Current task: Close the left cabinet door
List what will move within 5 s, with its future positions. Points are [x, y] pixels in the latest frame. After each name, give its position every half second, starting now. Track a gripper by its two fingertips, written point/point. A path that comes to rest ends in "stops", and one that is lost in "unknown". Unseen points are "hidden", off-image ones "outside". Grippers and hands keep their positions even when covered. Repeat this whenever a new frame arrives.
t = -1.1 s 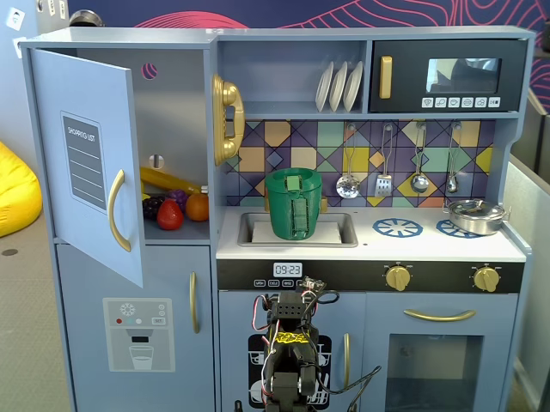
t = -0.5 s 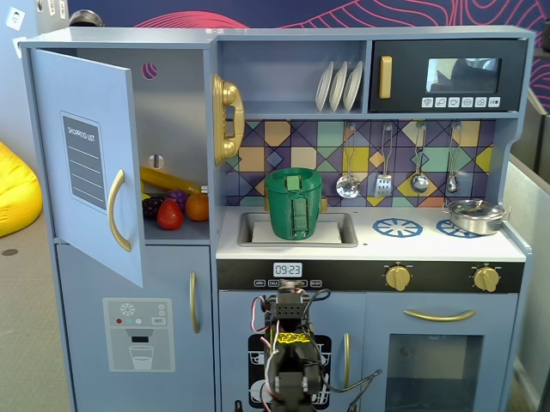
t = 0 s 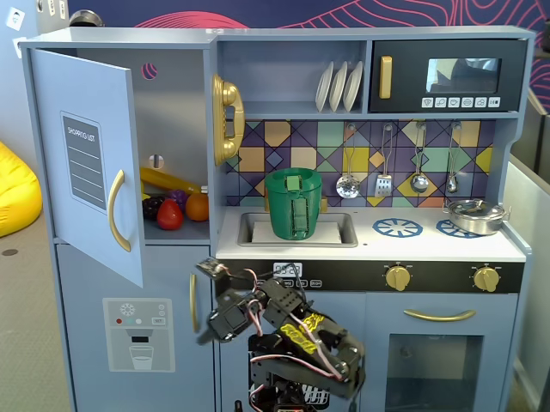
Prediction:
blue cabinet door with shopping list panel: [88, 160] [88, 160] [96, 157] [107, 153] [118, 148] [124, 144] stops
black robot gripper: [204, 334]/[198, 342] [139, 299]/[136, 311] [119, 268]/[117, 281] [129, 241]/[125, 252] [144, 214]/[137, 224] [173, 202]/[163, 211] [196, 234]/[187, 243] [242, 277]/[237, 286] [289, 319]/[288, 330] [292, 333]/[289, 341] [292, 331]/[289, 340]

